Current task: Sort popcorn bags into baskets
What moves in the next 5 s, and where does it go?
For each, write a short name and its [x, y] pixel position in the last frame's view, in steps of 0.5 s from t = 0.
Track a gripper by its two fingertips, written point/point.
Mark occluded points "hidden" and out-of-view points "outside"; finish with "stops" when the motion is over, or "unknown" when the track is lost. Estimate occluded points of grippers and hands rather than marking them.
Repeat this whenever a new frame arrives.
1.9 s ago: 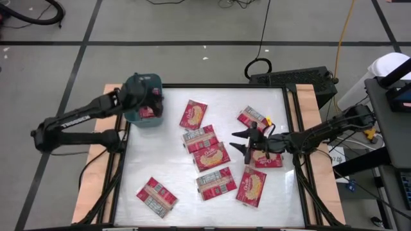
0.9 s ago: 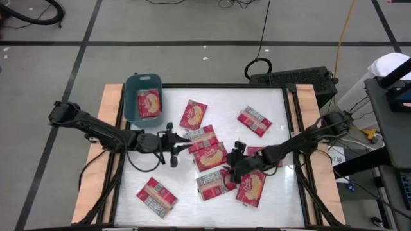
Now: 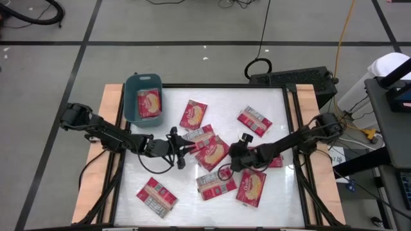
red popcorn bag: [213, 153] [213, 153] [213, 153] [209, 156] [207, 158] [205, 158] [205, 157] [203, 153] [201, 148] [191, 134] [174, 105]
robot's left gripper: [195, 144]/[196, 147] [203, 145]/[204, 149] [205, 147]/[206, 150] [204, 148]/[205, 151] [205, 146]/[206, 150] [199, 144]/[201, 149] [196, 143]/[201, 152] [201, 150]/[201, 151] [198, 145]/[198, 146] [186, 131]/[186, 131] [167, 99]/[168, 99]
robot's right gripper: [231, 150]/[234, 143] [231, 152]/[237, 147] [227, 153]/[234, 149] [217, 156]/[223, 152] [218, 152]/[218, 152] [215, 148]/[215, 148] [213, 147]/[213, 147] [212, 145]/[212, 145] [214, 142]/[215, 138] [221, 141]/[223, 134] [227, 153]/[228, 145]

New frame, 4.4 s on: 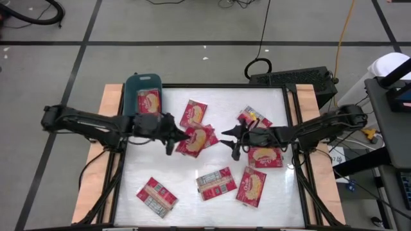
red popcorn bag: [195, 139] [178, 111] [162, 87] [153, 83] [150, 93] [150, 98] [150, 102] stops
robot's left gripper: [190, 135]/[190, 136] [171, 105]/[171, 105] [156, 84]/[156, 84] [148, 80]/[149, 80] [147, 91]/[148, 92] [147, 102]/[148, 102] [147, 100]/[148, 100] [143, 97]/[145, 97] [142, 94]/[150, 96] [170, 101]/[174, 104] [185, 119]/[188, 124]
robot's right gripper: [220, 140]/[222, 134] [227, 150]/[228, 143] [228, 157]/[228, 149] [228, 157]/[229, 149] [228, 158]/[229, 150] [228, 158]/[229, 150] [228, 158]/[229, 150] [228, 158]/[229, 150] [228, 157]/[229, 149] [227, 146]/[231, 139] [228, 140]/[232, 134]

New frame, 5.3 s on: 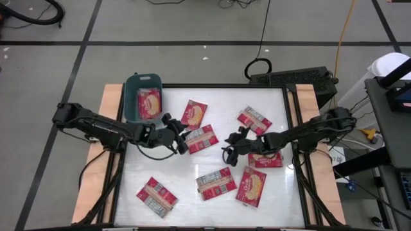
red popcorn bag: [200, 139] [200, 139] [200, 139] [196, 140] [194, 140] [193, 139] [196, 138] [200, 138] [203, 138] [209, 144] [213, 148]
robot's left gripper: [189, 126]/[192, 131] [191, 133]/[193, 138] [191, 136]/[194, 141] [192, 140]/[194, 145] [195, 142]/[198, 154] [193, 139]/[196, 148] [193, 142]/[194, 143] [192, 136]/[193, 137] [201, 137]/[201, 138] [203, 145]/[203, 147] [208, 146]/[208, 149]
robot's right gripper: [222, 147]/[225, 141] [214, 144]/[217, 137] [214, 145]/[217, 135] [212, 143]/[212, 143] [208, 144]/[208, 144] [206, 144]/[206, 144] [204, 142]/[205, 141] [211, 142]/[213, 136] [212, 152]/[212, 145] stops

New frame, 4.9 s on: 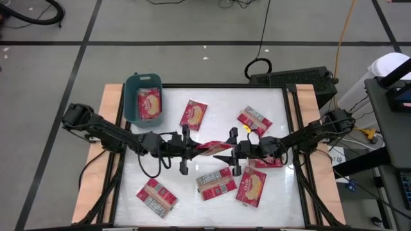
red popcorn bag: [213, 148] [213, 149] [210, 148] [209, 149] [209, 149] [204, 142] [184, 119] [154, 92] [149, 90] [150, 94] [150, 99]
robot's left gripper: [208, 148]/[208, 149] [208, 149]/[208, 152] [198, 142]/[199, 152] [203, 143]/[205, 152] [207, 148]/[207, 151] [204, 144]/[204, 145] [182, 116]/[182, 116] [152, 92]/[153, 92] [147, 88]/[148, 89] [149, 92]/[150, 92] [143, 89]/[148, 91]
robot's right gripper: [213, 155]/[213, 146] [213, 151]/[213, 150] [213, 150]/[213, 150] [214, 151]/[214, 151] [213, 151]/[213, 151] [213, 149]/[213, 146] [213, 138]/[214, 133] [212, 134]/[213, 129] [212, 134]/[213, 129] [212, 137]/[213, 132] [212, 137]/[213, 132]

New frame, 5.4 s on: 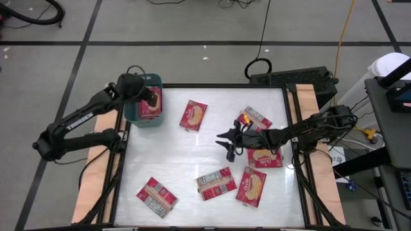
red popcorn bag: [216, 184] [216, 184] [215, 181] [215, 178] [214, 175] [213, 171] [212, 168] stops
robot's left gripper: [150, 89]/[155, 92] [177, 114]/[179, 118] [187, 133]/[188, 139] [192, 142]/[192, 148] [192, 144]/[193, 150] [201, 156]/[202, 162] [204, 159]/[204, 165] [202, 154]/[202, 160] [200, 154]/[201, 159] [202, 156]/[202, 162] [203, 157]/[203, 162]
robot's right gripper: [215, 141]/[217, 137] [222, 151]/[224, 147] [227, 176]/[228, 172] [221, 192]/[222, 183] [218, 180]/[219, 169] [223, 174]/[225, 163] [228, 178]/[227, 167] [225, 175]/[223, 165] stops

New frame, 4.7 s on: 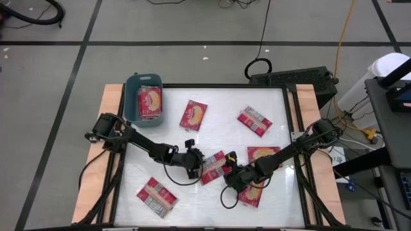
red popcorn bag: [213, 167] [214, 168] [213, 167] [212, 164] [211, 161] [209, 154] [207, 144] [209, 143] [213, 137] [220, 141] [219, 146]
robot's left gripper: [202, 157]/[203, 162] [202, 157]/[203, 163] [202, 157]/[203, 162] [198, 163]/[197, 171] [200, 157]/[200, 171] [202, 160]/[202, 161] [199, 148]/[199, 149] [202, 148]/[203, 149] [208, 142]/[208, 142] [212, 146]/[213, 147] [212, 149]/[213, 152]
robot's right gripper: [225, 175]/[222, 165] [223, 172]/[220, 165] [220, 169]/[219, 168] [217, 163]/[217, 163] [216, 160]/[216, 160] [216, 158]/[216, 156] [216, 147]/[219, 138] [219, 147]/[223, 139] [222, 146]/[225, 138] [220, 150]/[220, 140] [220, 148]/[220, 147]

